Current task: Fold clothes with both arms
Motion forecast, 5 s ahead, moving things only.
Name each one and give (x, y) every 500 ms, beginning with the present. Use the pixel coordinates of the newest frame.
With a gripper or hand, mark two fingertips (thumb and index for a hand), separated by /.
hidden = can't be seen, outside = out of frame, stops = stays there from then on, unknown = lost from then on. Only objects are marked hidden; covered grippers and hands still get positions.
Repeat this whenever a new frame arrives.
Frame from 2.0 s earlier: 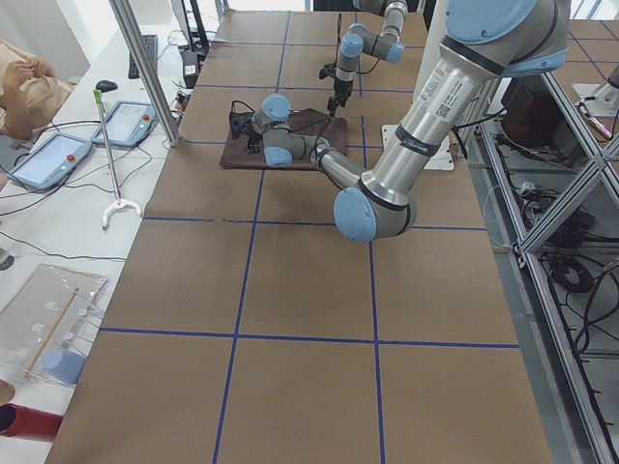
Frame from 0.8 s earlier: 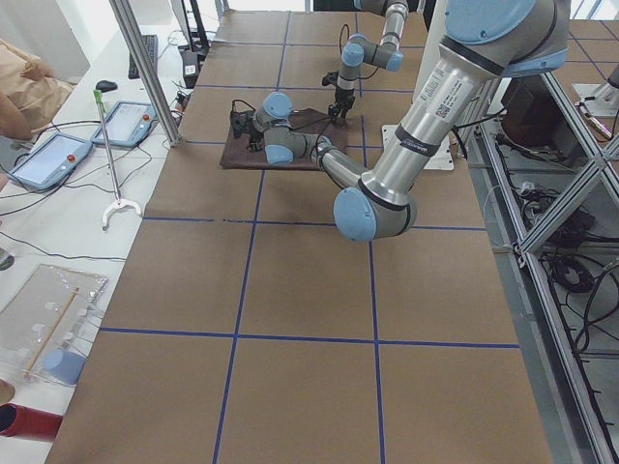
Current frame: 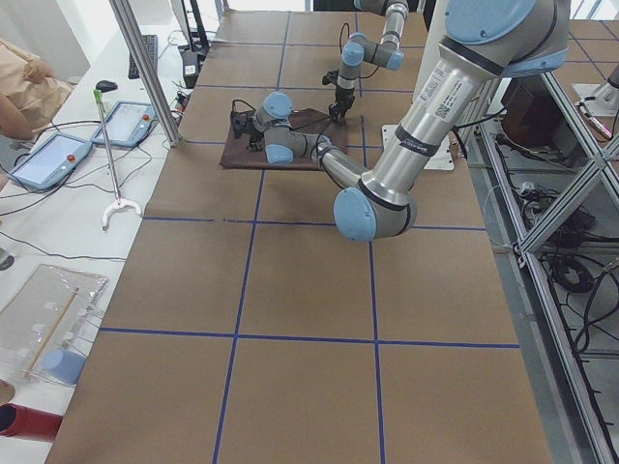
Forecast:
dark brown shirt: (285, 140) (287, 140) (288, 139) (288, 139) (288, 139) (288, 139) (288, 139) (290, 139) (292, 138) (301, 139) (304, 141)
robot's left gripper: (248, 147)/(246, 131) (248, 147)/(246, 131) (249, 148)/(246, 132) (273, 148)/(268, 133) (324, 155)/(318, 141) (339, 168)/(333, 155) (348, 172)/(342, 159) (347, 168)/(345, 163) (348, 156)/(347, 156) (365, 141)/(365, 140) (355, 129)/(355, 129)
robot's right gripper: (335, 121)/(342, 116) (336, 121)/(342, 117) (339, 119)/(340, 118) (340, 114)/(341, 114) (340, 114)/(341, 113) (340, 114)/(341, 113) (340, 113)/(341, 113) (340, 113)/(341, 113) (341, 112)/(342, 111) (352, 106)/(353, 105) (345, 98)/(346, 98)

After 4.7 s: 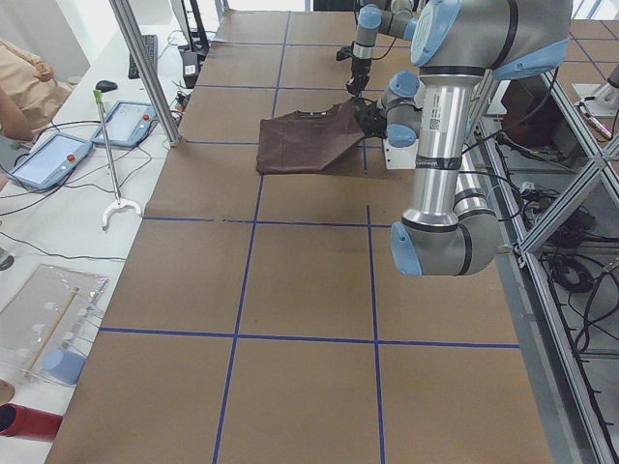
dark brown shirt: (307, 140) (301, 141) (295, 142) (289, 143) (282, 143) stops
person's hand: (42, 75)/(48, 77) (41, 75)/(48, 77) (41, 75)/(48, 77) (41, 76)/(48, 78) (42, 76)/(49, 79) (37, 77)/(44, 75) (32, 77)/(40, 71) (28, 77)/(36, 67) stops
robot's left gripper: (368, 133)/(368, 132) (333, 123)/(333, 123) (305, 125)/(305, 124) (284, 133)/(284, 133) (247, 156)/(246, 151) (241, 159)/(238, 138) (244, 173)/(248, 151) (210, 230)/(225, 207) (214, 281)/(230, 252) (257, 315)/(270, 283) (264, 323)/(277, 291)
robot's right gripper: (354, 101)/(354, 101) (331, 96)/(332, 96) (310, 96)/(311, 95) (296, 101)/(297, 101) (257, 112)/(261, 111) (236, 96)/(251, 94) (250, 75)/(262, 71) (265, 30)/(269, 21) (287, 6)/outside (300, 9)/(302, 1) (303, 10)/(304, 1)

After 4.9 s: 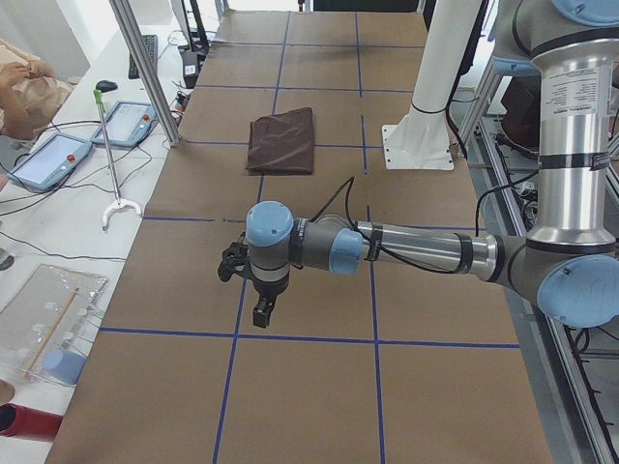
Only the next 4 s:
robot's left gripper: (265, 322)/(278, 290) (267, 317)/(279, 285) (267, 314)/(279, 282) (260, 320)/(273, 288) (255, 315)/(268, 283) (258, 318)/(270, 286) (258, 319)/(270, 287) (256, 316)/(269, 284) (254, 312)/(267, 280)

